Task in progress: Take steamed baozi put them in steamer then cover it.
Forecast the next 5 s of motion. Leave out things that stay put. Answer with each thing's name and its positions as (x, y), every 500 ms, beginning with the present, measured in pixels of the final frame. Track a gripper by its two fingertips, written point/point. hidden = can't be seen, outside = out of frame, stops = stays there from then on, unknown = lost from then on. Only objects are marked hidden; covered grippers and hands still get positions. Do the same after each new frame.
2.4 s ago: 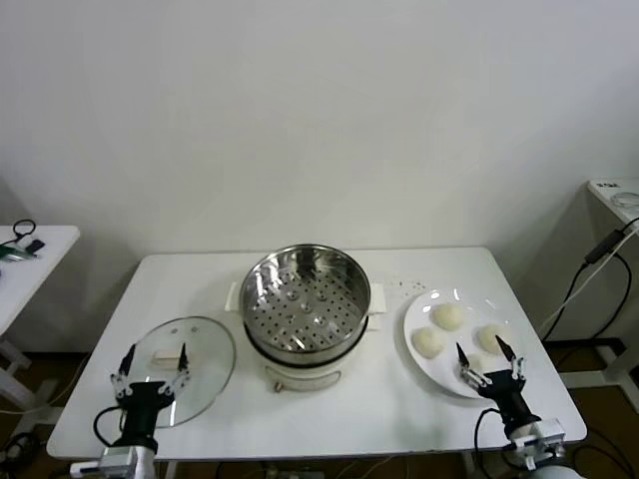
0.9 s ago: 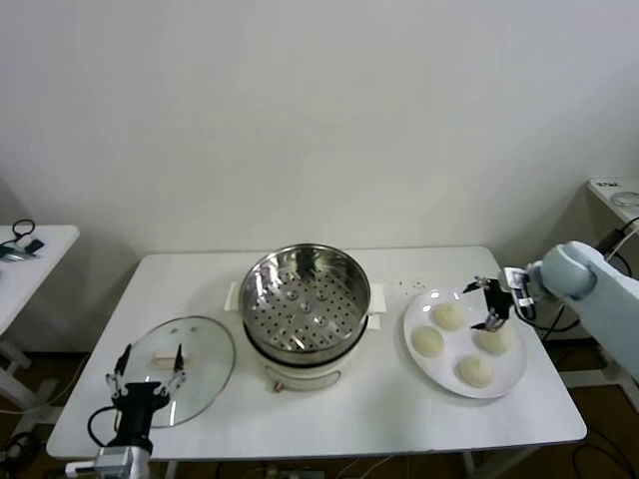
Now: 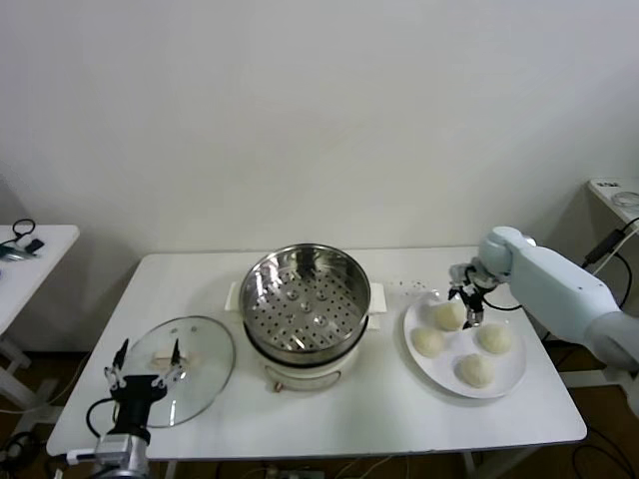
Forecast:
white baozi: (449, 316) (448, 315) (447, 315) (437, 290) (388, 241) (348, 247) (314, 267) (307, 275) (307, 279) stops
robot's left gripper: (126, 339)/(174, 338) (126, 339)/(174, 338) (124, 340)/(173, 339) (123, 343)/(173, 342) (127, 347)/(176, 347) (127, 349)/(176, 349) (126, 351)/(175, 351) (122, 352)/(171, 352) (122, 351)/(171, 352) (127, 348)/(176, 349) (129, 348)/(178, 350)
robot's right gripper: (450, 301)/(463, 331) (445, 303)/(458, 331) (447, 305)/(457, 328) (428, 272)/(443, 295) (364, 223)/(389, 240) (310, 240)/(340, 246) (295, 271)/(325, 270) (292, 283)/(325, 281) (297, 272)/(333, 271) (335, 240)/(370, 257) (407, 259)/(426, 292)

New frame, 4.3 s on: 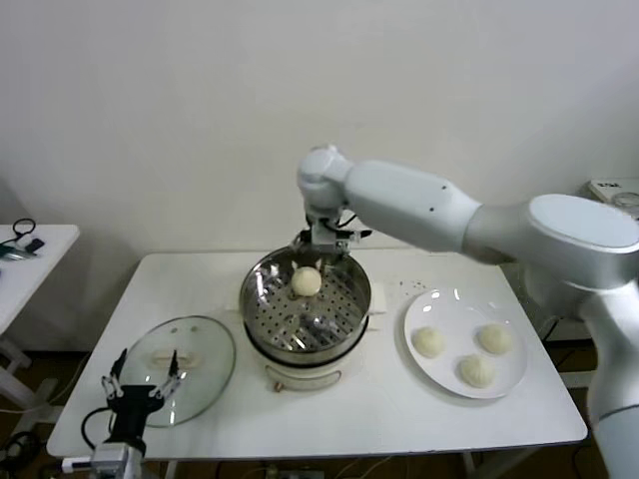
white baozi: (427, 341) (427, 341) (427, 341) (427, 341) (427, 341) (427, 341) (426, 315) (414, 273) (357, 230) (319, 263) (281, 296)
robot's left gripper: (125, 349)/(173, 349) (132, 346)/(180, 348) (127, 351)/(176, 352) (130, 351)/(179, 353) (132, 353)/(181, 355) (134, 353)/(183, 355) (130, 355)/(179, 357) (136, 352)/(185, 355) (141, 353)/(190, 356) (140, 344)/(189, 348) (137, 341)/(186, 345)
robot's right gripper: (313, 252)/(350, 259) (380, 241)/(405, 271) (433, 294)/(447, 327) (435, 323)/(446, 356) (429, 326)/(439, 358) (428, 330)/(436, 357) (432, 315)/(440, 341) (412, 245)/(420, 271) (347, 222)/(353, 250) (303, 256)/(308, 284) (281, 287)/(287, 315)

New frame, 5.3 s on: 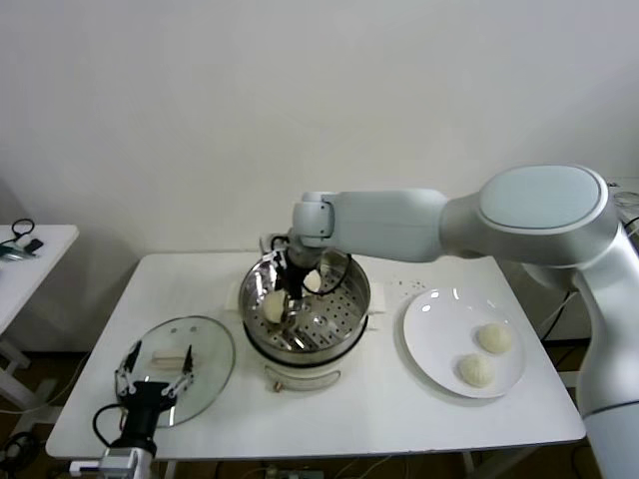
white baozi: (476, 370) (476, 370) (476, 370) (476, 370) (476, 370) (476, 368) (474, 364) (472, 359) (460, 332) (414, 276) (353, 287)
robot's left gripper: (139, 341)/(188, 345) (138, 343)/(187, 346) (137, 340)/(187, 343) (135, 338)/(184, 341) (130, 346)/(180, 348) (129, 350)/(178, 352) (128, 351)/(177, 353) (129, 351)/(178, 352) (130, 353)/(179, 355) (127, 356)/(176, 358) (125, 354)/(174, 355)
robot's right gripper: (281, 296)/(287, 323) (284, 289)/(292, 323) (329, 261)/(341, 294) (423, 279)/(437, 314) (473, 328)/(490, 365) (481, 347)/(496, 383) (474, 356)/(490, 390) (474, 356)/(488, 385) (450, 316)/(471, 341) (398, 258)/(429, 275) (331, 284)/(365, 290)

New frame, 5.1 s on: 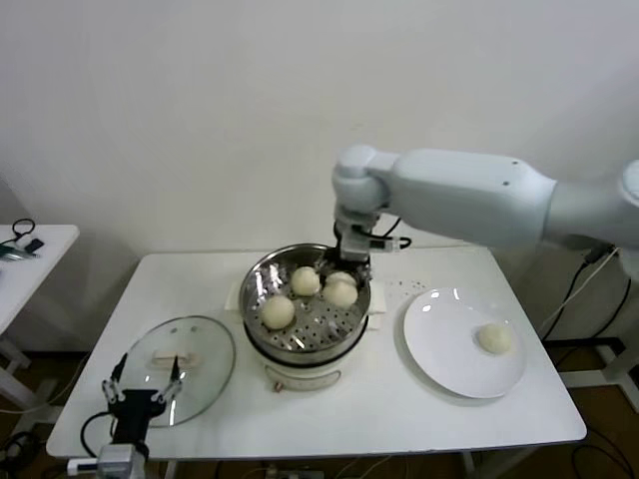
white baozi: (340, 292) (329, 308) (318, 325) (312, 334) stops
white baozi: (494, 338) (494, 338) (494, 338) (494, 338) (494, 338) (494, 338) (494, 338) (493, 334) (492, 328) (491, 321) (462, 285)
robot's left gripper: (124, 353)/(174, 354) (121, 357)/(171, 357) (122, 356)/(171, 356) (124, 357)/(173, 357) (129, 353)/(178, 354) (127, 354)/(176, 356) (126, 359)/(175, 360) (127, 362)/(176, 364) (126, 364)/(175, 365) (129, 364)/(178, 364) (140, 362)/(187, 364)
robot's right gripper: (321, 295)/(355, 299) (299, 333)/(333, 332) (294, 337)/(334, 335) (309, 298)/(349, 303) (377, 256)/(404, 286) (461, 289)/(476, 323) (496, 317)/(509, 351) (499, 324)/(511, 357) (492, 326)/(504, 357) (493, 321)/(503, 349) (459, 270)/(468, 297)

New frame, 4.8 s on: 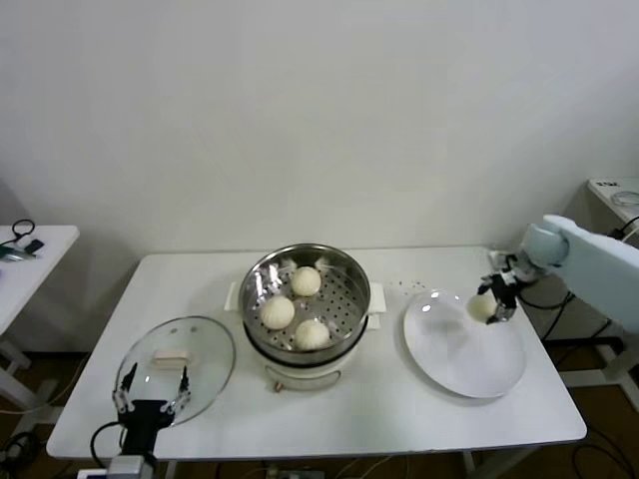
white baozi: (483, 307) (430, 252) (363, 238) (352, 266) (340, 294) (338, 301) stops
robot's left gripper: (135, 363)/(183, 365) (144, 361)/(191, 364) (149, 358)/(196, 362) (146, 355)/(193, 358) (144, 354)/(190, 357) (144, 354)/(190, 357) (144, 353)/(191, 356) (139, 349)/(187, 351) (135, 343)/(184, 345) (131, 333)/(181, 338) (137, 323)/(178, 341)
robot's right gripper: (478, 294)/(487, 321) (425, 239)/(433, 267) (362, 230)/(367, 258) (337, 260)/(344, 288) (338, 286)/(346, 314) (338, 286)/(347, 319) (339, 271)/(347, 303) (346, 234)/(350, 269) (365, 209)/(354, 244) (398, 203)/(373, 230) (440, 234)/(407, 251)

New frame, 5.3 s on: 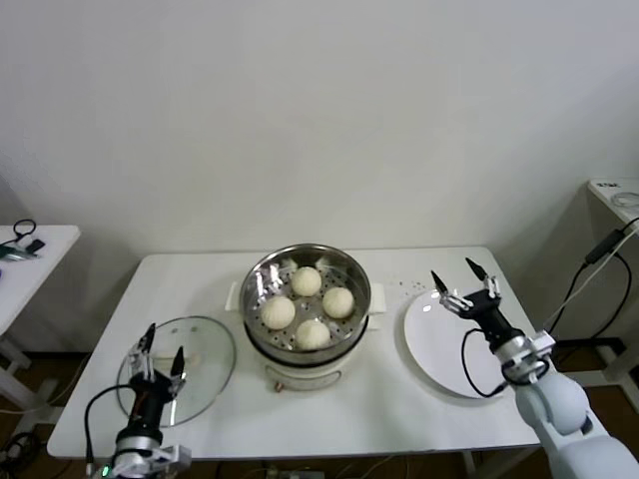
glass lid: (176, 371) (176, 371) (176, 371) (176, 371) (177, 370) (161, 360) (141, 349) (121, 338) (169, 311) (234, 286) (273, 284)
robot's left gripper: (153, 324)/(181, 346) (172, 339)/(182, 365) (168, 334)/(176, 359) (166, 324)/(175, 348) (167, 326)/(174, 343) (168, 331)/(170, 334) (149, 325)/(150, 327) (110, 303)/(111, 305) (148, 265)/(150, 268) (225, 240)/(226, 242) (282, 241)/(283, 244)
robot's right gripper: (468, 262)/(433, 274) (486, 285)/(450, 294) (488, 294)/(452, 302) (485, 297)/(449, 306) (484, 299)/(449, 308) (484, 299)/(449, 309) (486, 299)/(451, 310) (485, 296)/(450, 308) (482, 294)/(448, 307) (489, 295)/(455, 307) (501, 300)/(466, 311)

